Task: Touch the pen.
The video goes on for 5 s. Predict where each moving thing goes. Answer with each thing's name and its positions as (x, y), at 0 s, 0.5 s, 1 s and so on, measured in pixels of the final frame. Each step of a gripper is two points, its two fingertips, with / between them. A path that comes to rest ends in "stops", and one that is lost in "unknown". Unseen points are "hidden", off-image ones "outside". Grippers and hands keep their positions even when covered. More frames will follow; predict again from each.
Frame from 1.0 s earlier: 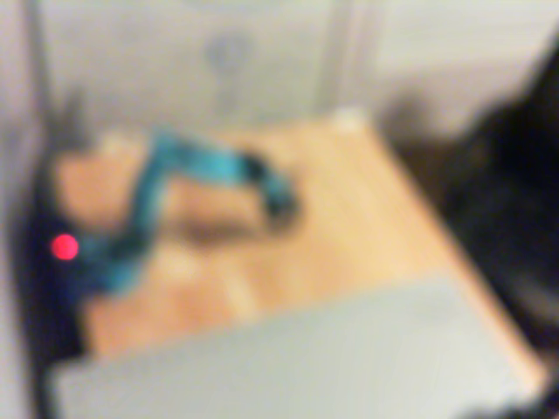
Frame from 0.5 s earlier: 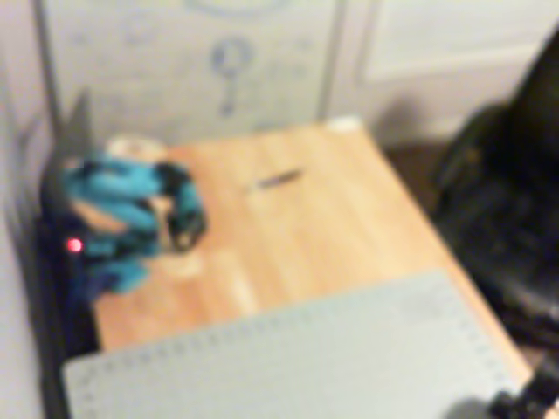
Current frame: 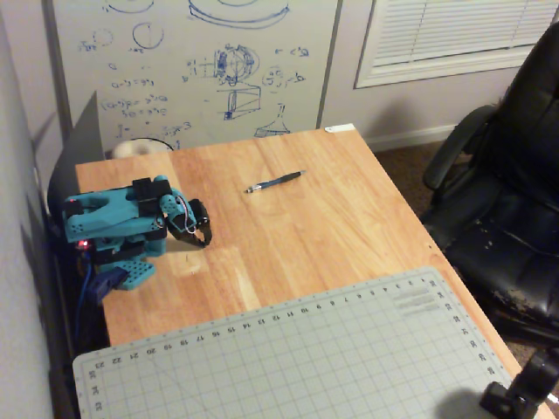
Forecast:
robot gripper: (203, 247)/(208, 245) (207, 236)/(212, 234) (211, 225)/(216, 223) (226, 212)/(230, 208) (247, 197)/(252, 192) (260, 187)/(265, 182) (261, 185)/(265, 181) (262, 182)/(265, 181) (260, 186)/(263, 183) stops

